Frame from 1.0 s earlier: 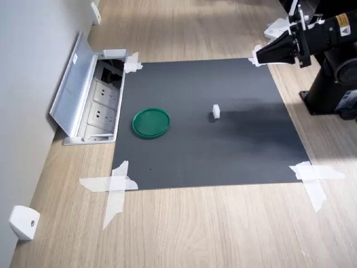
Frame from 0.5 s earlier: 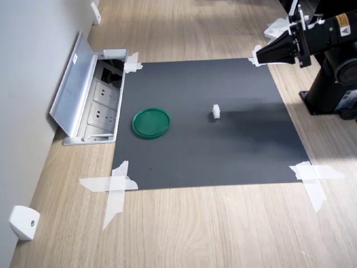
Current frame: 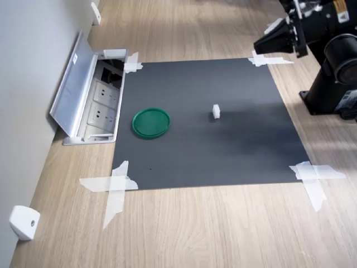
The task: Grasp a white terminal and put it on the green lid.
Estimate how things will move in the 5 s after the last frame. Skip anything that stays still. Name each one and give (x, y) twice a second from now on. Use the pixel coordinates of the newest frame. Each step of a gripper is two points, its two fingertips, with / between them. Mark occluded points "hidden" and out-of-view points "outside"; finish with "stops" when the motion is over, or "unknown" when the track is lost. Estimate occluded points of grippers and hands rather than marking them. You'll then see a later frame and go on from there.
white terminal: (216, 112) (216, 112) (216, 112) (216, 112) (216, 112) (216, 112) (216, 112) (216, 112) (215, 110) (190, 88) (152, 100)
black robot gripper: (254, 45)/(257, 52) (244, 54)/(248, 59) (234, 63)/(239, 66) (231, 65)/(244, 80) (223, 79)/(235, 97) (215, 91)/(226, 109) (209, 102)/(219, 119) (208, 109)/(219, 125) (208, 109)/(217, 120) (182, 87)/(191, 97) (144, 100)/(154, 109)

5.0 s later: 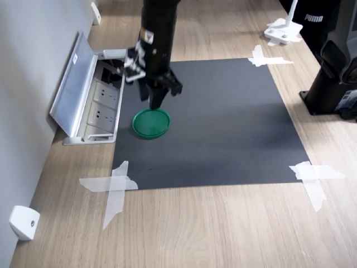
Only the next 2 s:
white terminal: (152, 100) (153, 116) stops
black robot gripper: (144, 100)/(154, 109) (145, 116)/(156, 125) (131, 90)/(147, 106) (168, 68)/(180, 83) (218, 48)/(224, 58)

